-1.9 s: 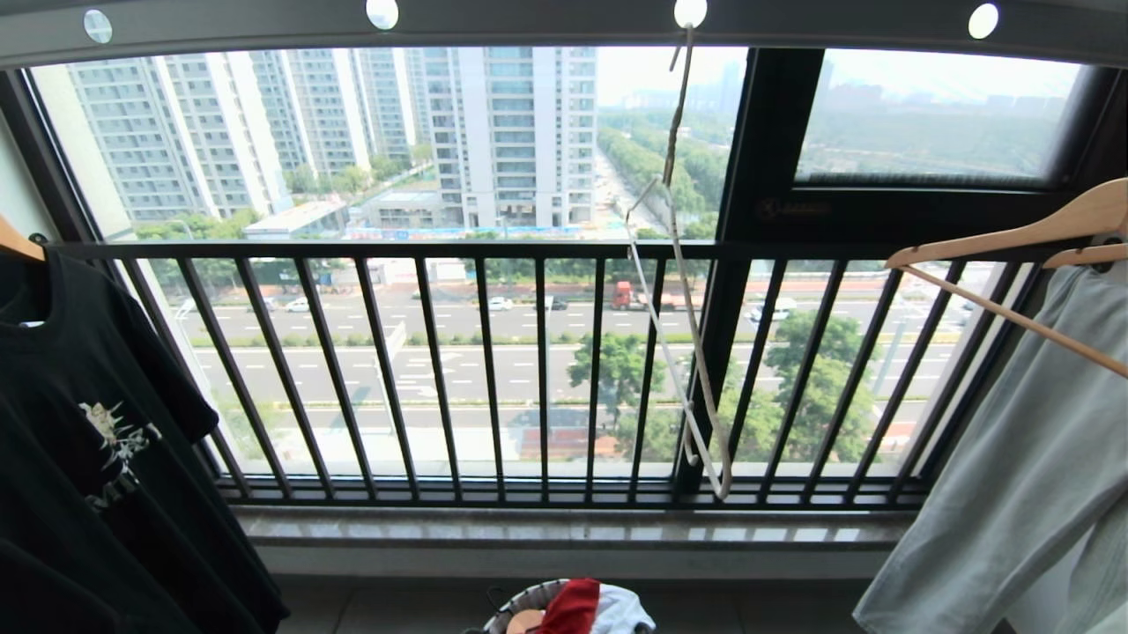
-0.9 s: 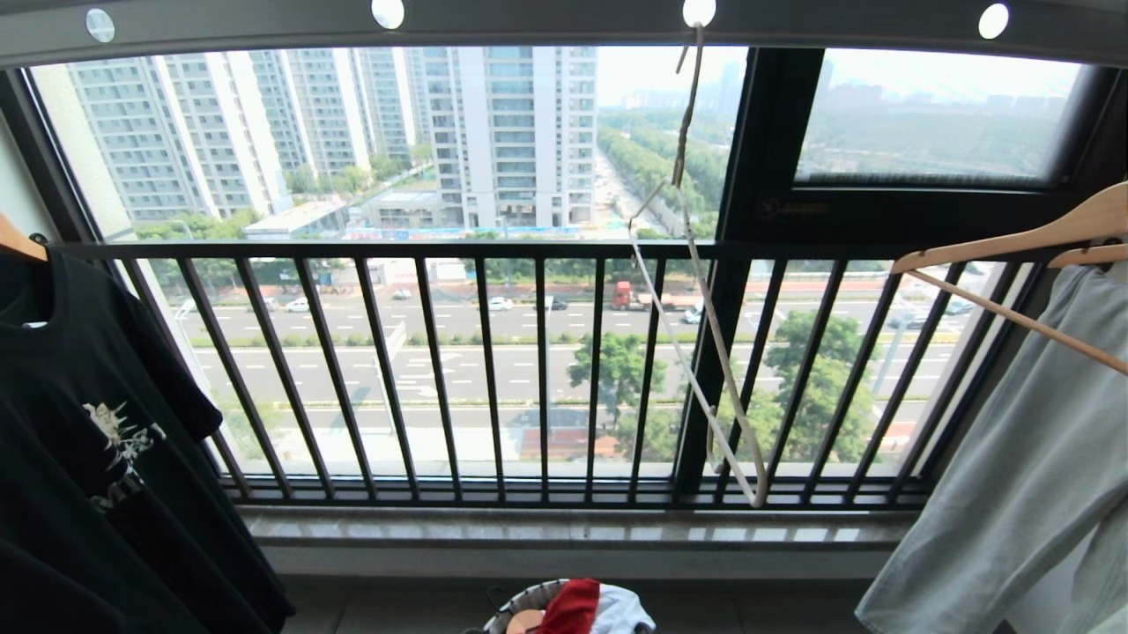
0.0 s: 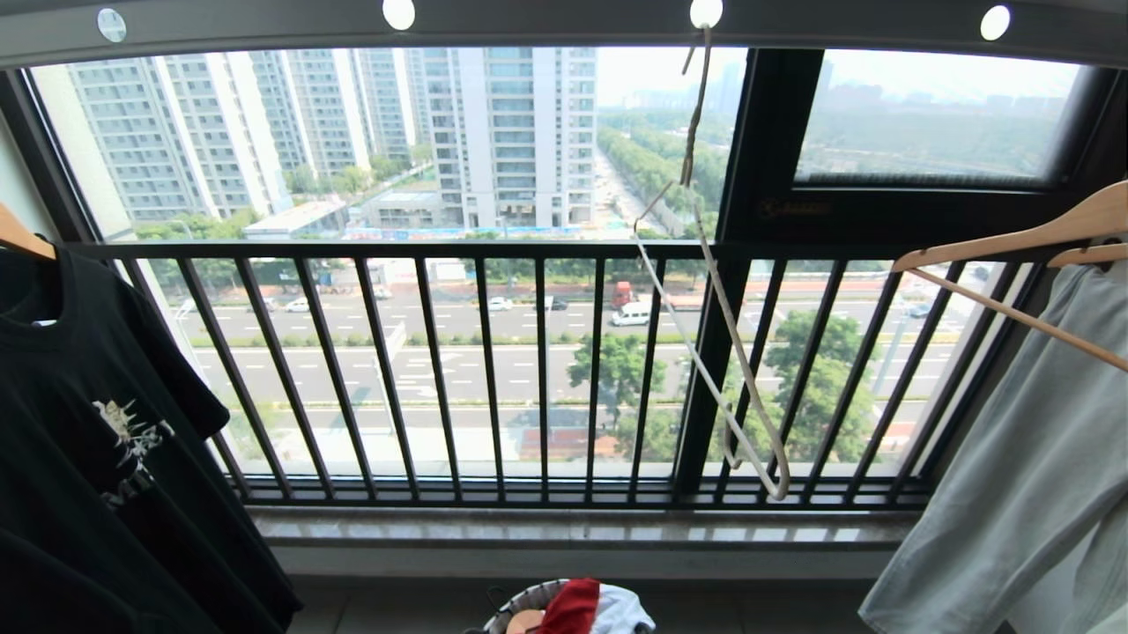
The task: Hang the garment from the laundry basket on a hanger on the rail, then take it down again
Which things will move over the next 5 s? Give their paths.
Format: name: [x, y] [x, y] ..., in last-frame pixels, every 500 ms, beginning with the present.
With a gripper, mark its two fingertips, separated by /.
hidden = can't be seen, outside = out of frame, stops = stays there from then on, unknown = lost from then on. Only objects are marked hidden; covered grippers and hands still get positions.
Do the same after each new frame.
white wire hanger: [707, 269] [692, 267] [693, 267] [701, 268] [707, 269] [707, 266] [705, 268] [685, 261] [681, 255] [703, 252] [731, 252]
robot's right gripper: outside outside [997, 234]/[999, 234] [847, 231]/[849, 231] [718, 242]/[801, 226] [617, 259]/[737, 230] [633, 261]/[748, 228] [624, 285]/[735, 247] [649, 286]/[708, 264] [674, 276]/[690, 270] [686, 271]/[702, 265]

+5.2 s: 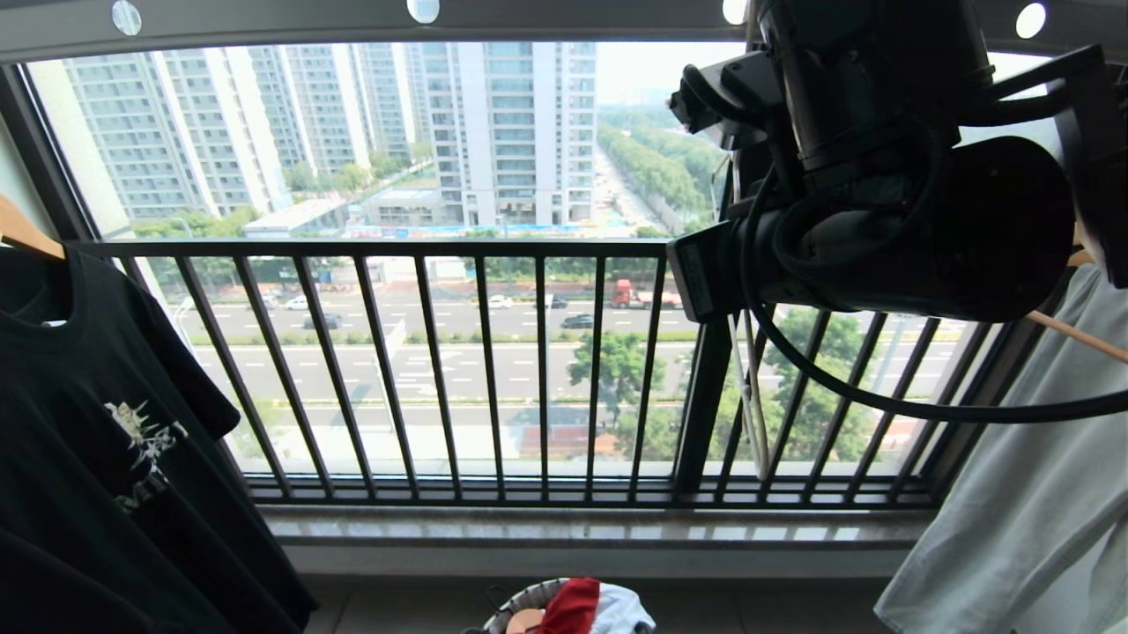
white wire hanger: [742, 252] [768, 255] [739, 277] [706, 262] [737, 252] [823, 259] [791, 307] [759, 355] [740, 388] [742, 395] [745, 399]
robot's right gripper: [693, 264]/[710, 258] [707, 250]/[724, 244] [689, 274]/[701, 269] [693, 240]/[700, 238] [717, 229]/[724, 227] [815, 227]/[822, 224] [814, 401]/[818, 397] [796, 438]/[798, 433] [738, 404]/[741, 401] [741, 415]/[743, 411] [742, 419]/[744, 416]

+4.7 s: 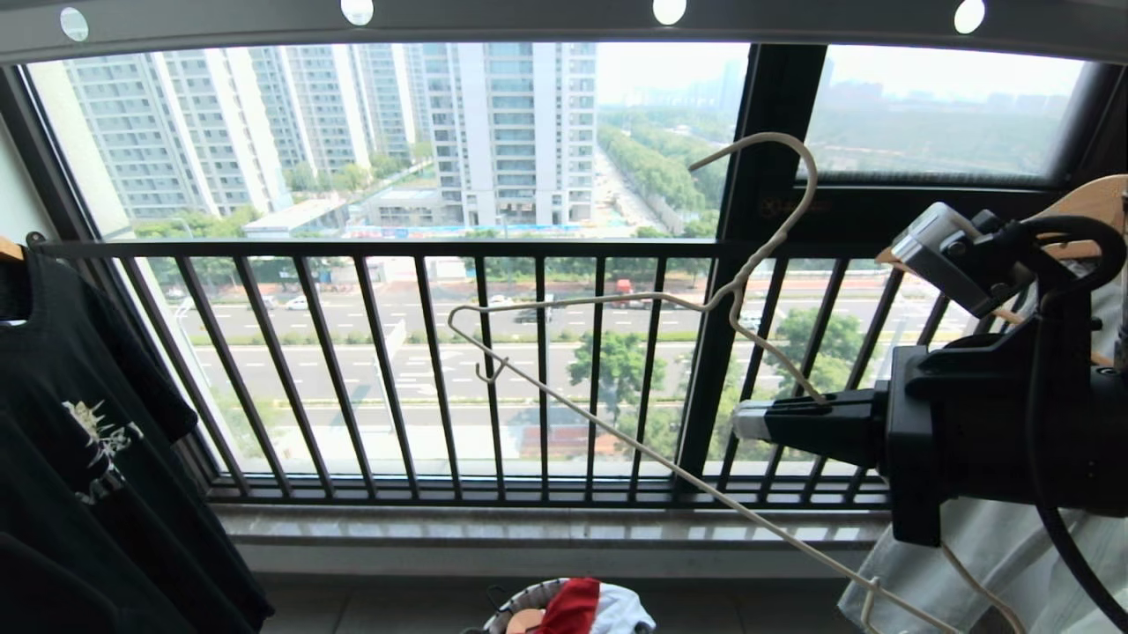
red shirt: [553, 615] [553, 615] [550, 613] [546, 612] [541, 606] [537, 596] [533, 578] [531, 557] [530, 549] stops

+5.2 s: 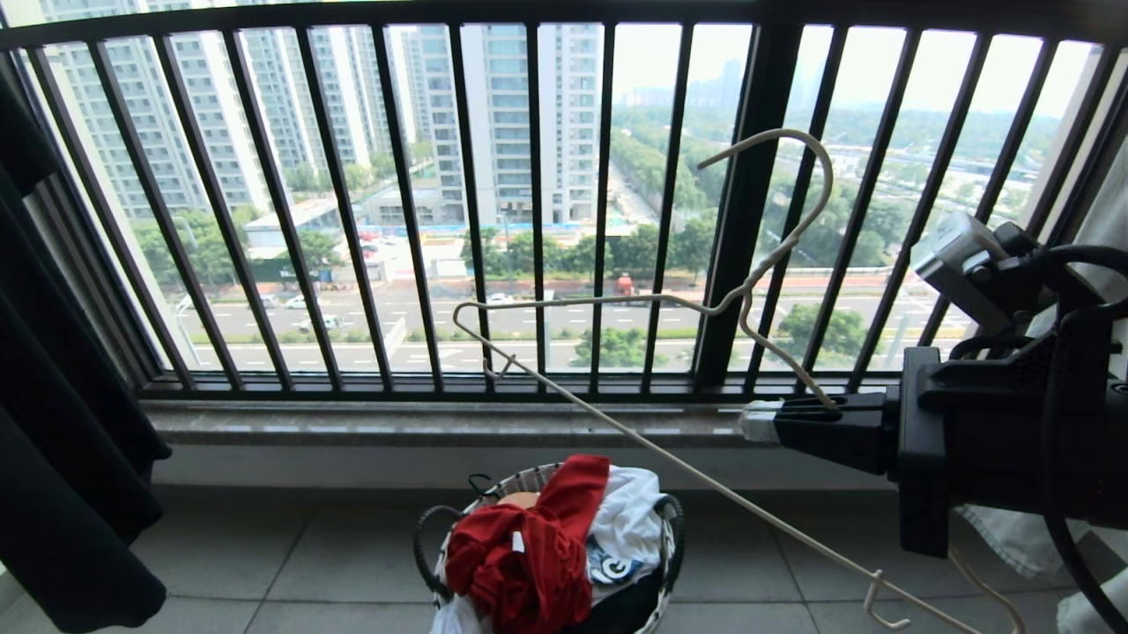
red shirt: [530, 548] [530, 548] [530, 548] [529, 538] [525, 524] [523, 510] [519, 498] [516, 492] stops
robot's right gripper: [751, 419]/[753, 415] [757, 415]/[759, 411] [759, 413]/[761, 408] [761, 412]/[764, 408] [764, 412]/[766, 408] [764, 412]/[766, 408] [763, 412]/[765, 408] [772, 406]/[774, 402] [762, 415]/[764, 411] [750, 422]/[752, 418] [746, 421]/[748, 416]

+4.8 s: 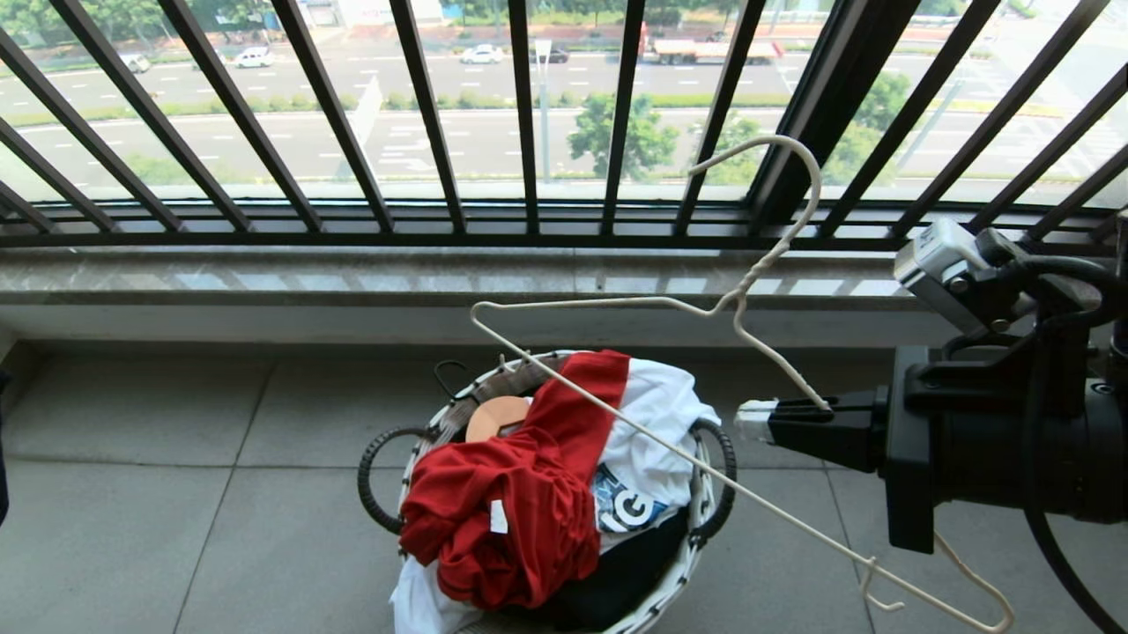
white wire hanger: [747, 387] [752, 352] [756, 322] [752, 332] [749, 341] [746, 345] [745, 350] stops
robot's left gripper: outside [140, 550]/[144, 552] [386, 484]/[389, 485] [444, 458]/[482, 483] [434, 460]/[499, 507] [400, 452]/[473, 506] [373, 417]/[453, 477] [369, 423]/[450, 482] [380, 453]/[451, 520] [382, 459]/[448, 523] [403, 473]/[415, 484]
robot's right gripper: [746, 425]/[748, 420] [753, 380]/[755, 377] [761, 353]/[764, 350] [757, 355]/[760, 352] [744, 366]/[747, 363] [741, 371]/[744, 368] [739, 374]/[742, 371] stops

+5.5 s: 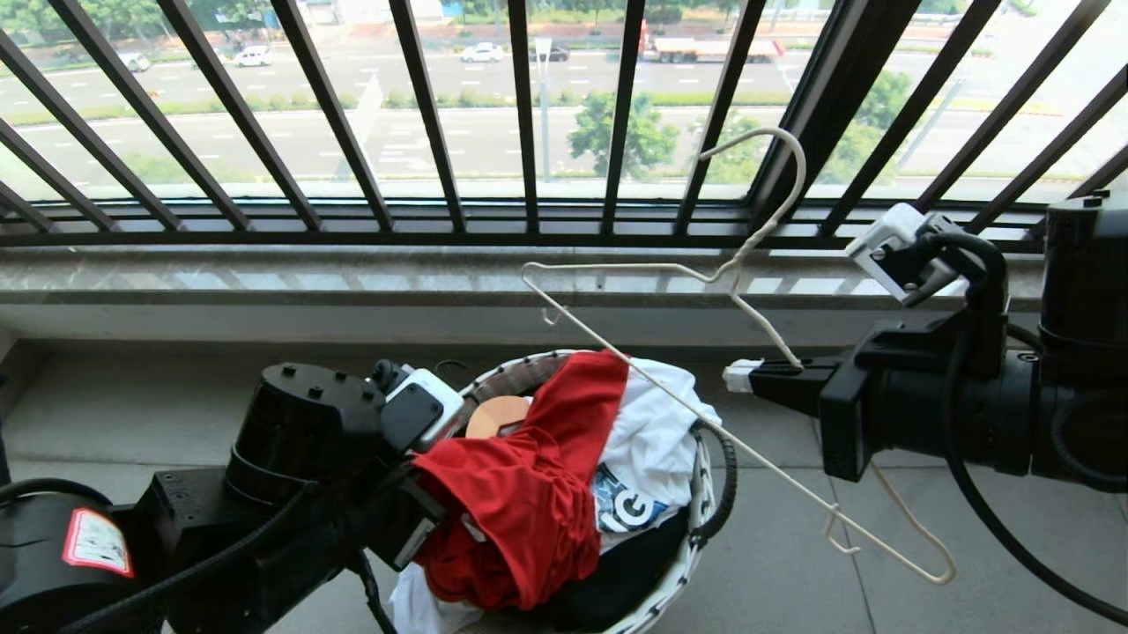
robot's left gripper: [422, 461]/[425, 464] [454, 440]/[458, 442] [436, 444]/[462, 463] [411, 431]/[469, 479] [383, 415]/[454, 473] [362, 402]/[440, 467] [345, 393]/[429, 462] [366, 423]/[441, 501] [368, 436]/[438, 512] [373, 409]/[448, 471] [373, 403]/[448, 463]

